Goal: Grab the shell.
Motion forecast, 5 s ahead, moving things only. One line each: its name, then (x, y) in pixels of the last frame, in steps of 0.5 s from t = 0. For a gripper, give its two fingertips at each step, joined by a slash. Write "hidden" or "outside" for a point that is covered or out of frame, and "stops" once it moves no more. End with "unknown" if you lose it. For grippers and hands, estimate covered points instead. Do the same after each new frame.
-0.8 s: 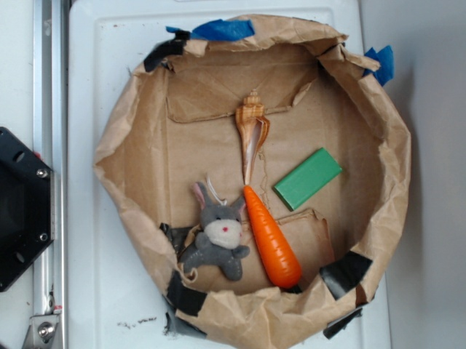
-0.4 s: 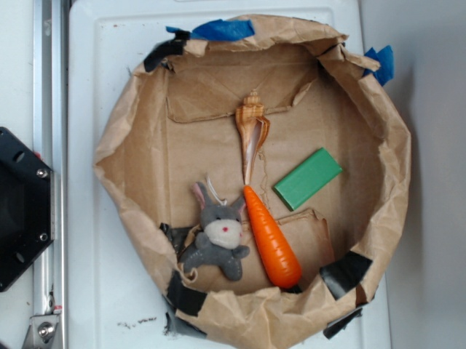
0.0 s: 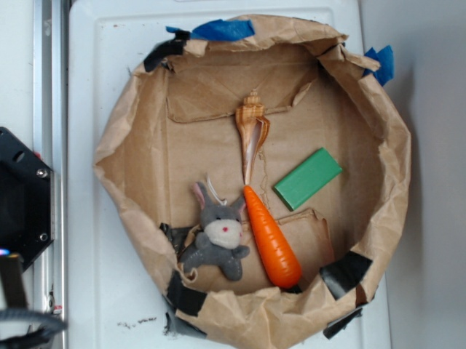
robot's right gripper: outside/(12, 272) (29, 169)/(66, 266) (97, 126)/(127, 221) (149, 115)/(194, 198) (191, 95)/(237, 166) (191, 95)/(237, 166) (220, 117)/(281, 169) (231, 136)/(293, 177) (220, 126)/(276, 162) (226, 124)/(279, 157) (235, 114)/(286, 147)

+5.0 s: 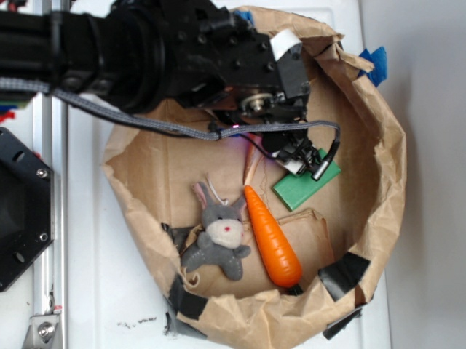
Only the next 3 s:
brown spiral seashell: (260, 132) (267, 133) (257, 134) (251, 135) (229, 143) (206, 156) (203, 172)
gray plush bunny: (219, 238) (219, 238) (226, 238) (230, 237) (228, 239) stops
robot's right gripper: (235, 114)/(286, 147) (238, 109)/(289, 141) (242, 110)/(284, 136) (242, 113)/(277, 136) (229, 120)/(262, 152) (227, 126)/(250, 178) (243, 129)/(262, 189)

